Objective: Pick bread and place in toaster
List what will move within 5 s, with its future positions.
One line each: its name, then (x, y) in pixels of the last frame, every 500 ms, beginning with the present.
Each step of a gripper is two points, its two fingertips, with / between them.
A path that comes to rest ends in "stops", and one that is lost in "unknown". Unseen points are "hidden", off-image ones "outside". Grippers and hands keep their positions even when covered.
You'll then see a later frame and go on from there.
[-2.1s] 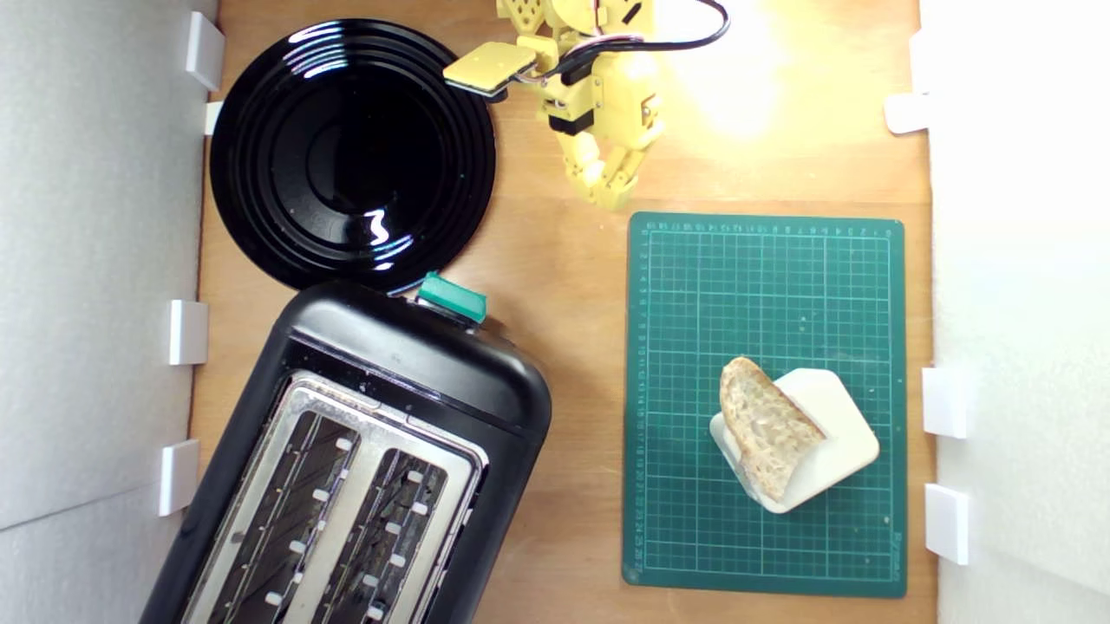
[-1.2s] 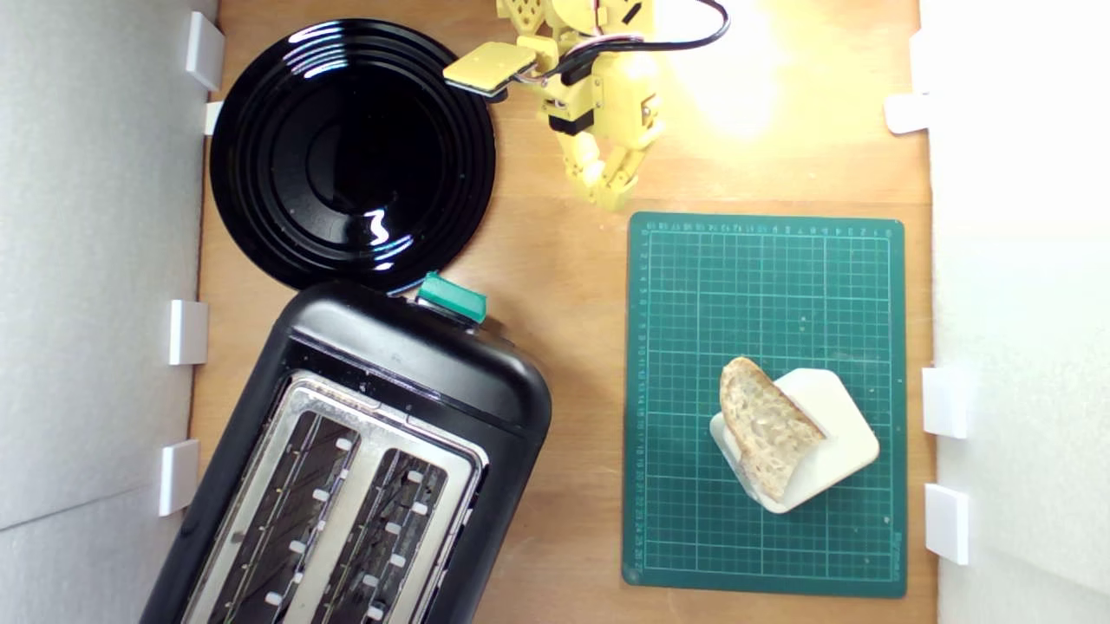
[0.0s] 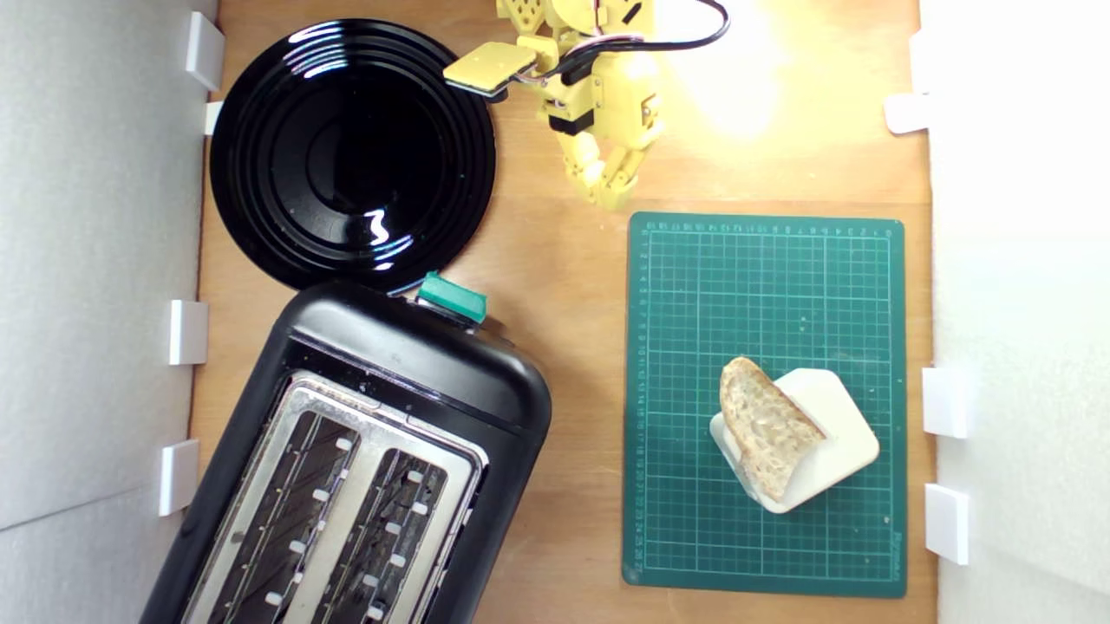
robot's right gripper: (610, 218)/(600, 211) (610, 218)/(600, 210) (606, 216)/(597, 208) (629, 278)/(620, 272) (643, 288)/(637, 284) (686, 263)/(679, 262) (705, 292)/(688, 290) (734, 326)/(712, 324) (741, 328)/(715, 325) (752, 334)/(714, 330) (759, 354)/(720, 350)

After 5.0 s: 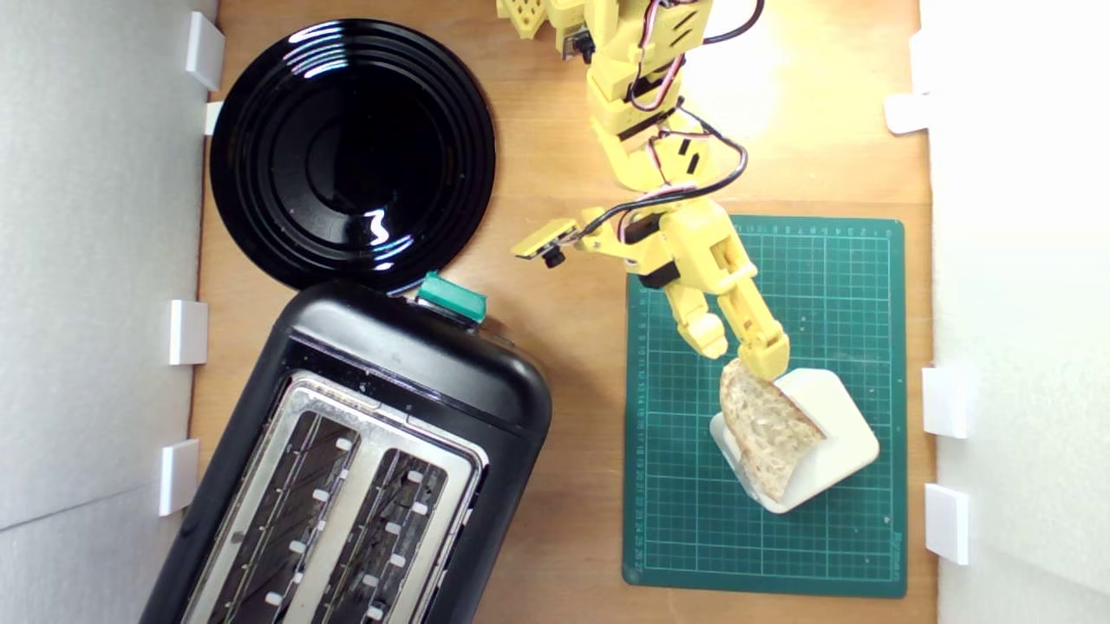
slice of bread: (768, 428) (768, 428) (768, 428) (768, 428) (768, 428) (768, 428) (769, 429) (774, 436) (775, 440) (766, 468) (727, 514)
robot's right gripper: (759, 354)/(720, 350) (767, 374)/(729, 371) (770, 385)/(731, 382) (774, 390)/(735, 387) (768, 387)/(732, 385) (767, 386)/(732, 384) (757, 379)/(734, 378) (749, 371)/(735, 371) (746, 368)/(735, 368) (748, 400)/(736, 399) (716, 448)/(702, 453)

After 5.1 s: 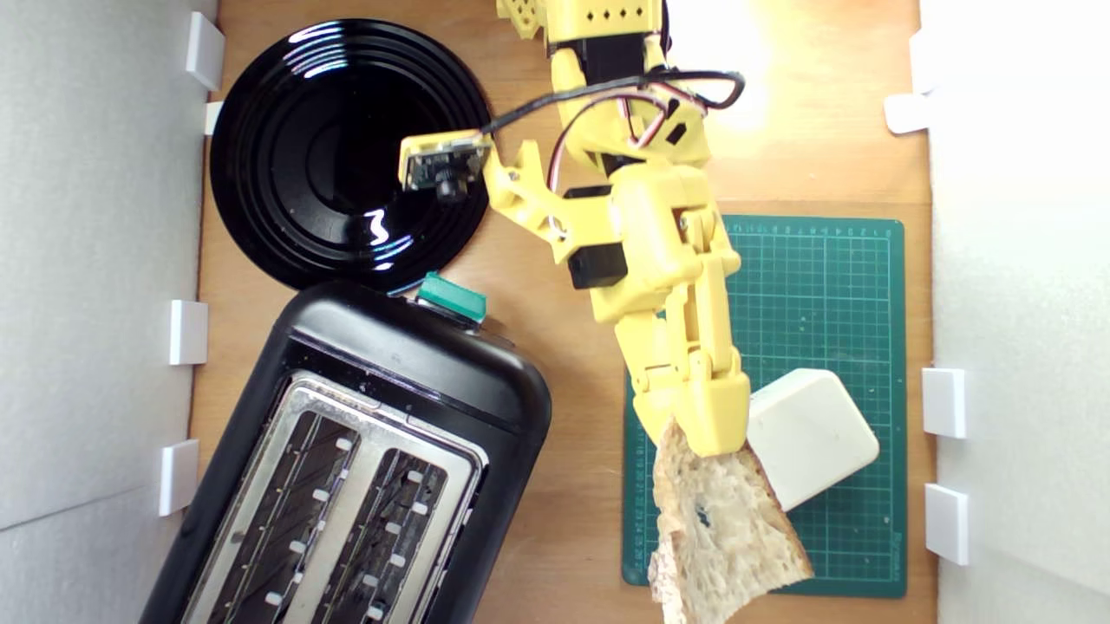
slice of bread: (720, 523) (739, 477) (587, 456) (451, 410) (383, 368) (350, 383) (335, 408) (311, 417) (295, 425) (282, 436) (269, 448)
robot's right gripper: (702, 445)/(687, 452) (735, 368)/(704, 391) (612, 375)/(569, 381) (466, 341)/(426, 324) (413, 306)/(375, 285) (368, 334)/(334, 311) (364, 372)/(332, 350) (350, 373)/(319, 351) (327, 386)/(297, 363) (302, 400)/(275, 377) (292, 421)/(266, 397)

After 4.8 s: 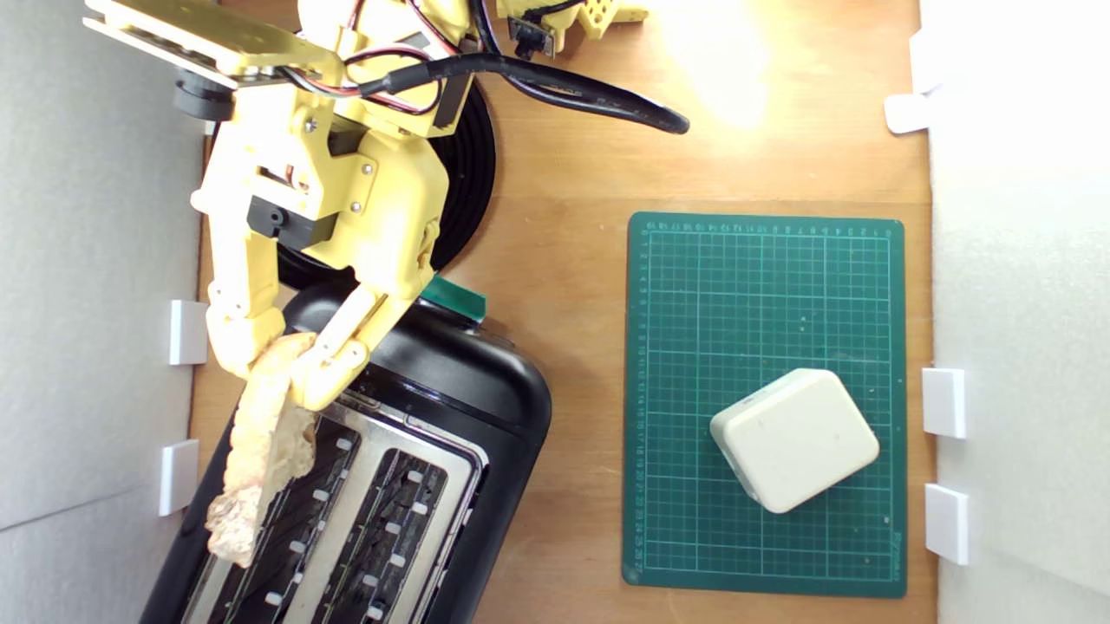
slice of bread: (265, 447) (274, 449) (279, 453) (284, 459) (290, 473) (289, 492) (288, 510) (291, 503) (305, 475) (312, 470) (325, 472)
robot's right gripper: (292, 420)/(266, 397) (296, 426)/(271, 403) (298, 428)/(273, 405) (303, 438)/(279, 415) (317, 455)/(293, 433) (311, 476)/(287, 454) (312, 493)/(288, 472) (311, 493)/(287, 472) (316, 511)/(273, 472) (309, 522)/(260, 476) (319, 540)/(268, 492)

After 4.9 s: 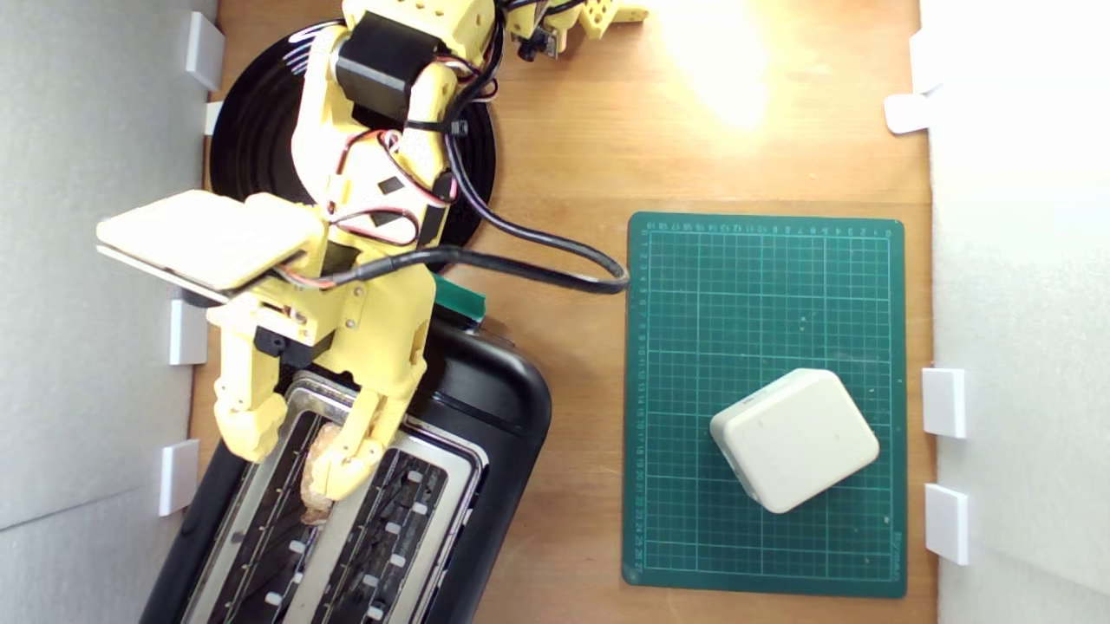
robot's right gripper: (319, 537)/(269, 490) (321, 546)/(269, 496) (367, 527)/(327, 475) (617, 386)/(566, 359) (668, 301)/(621, 284) (671, 250)/(626, 234) (636, 243)/(601, 229) (623, 228)/(604, 220) (617, 212)/(603, 207) stops

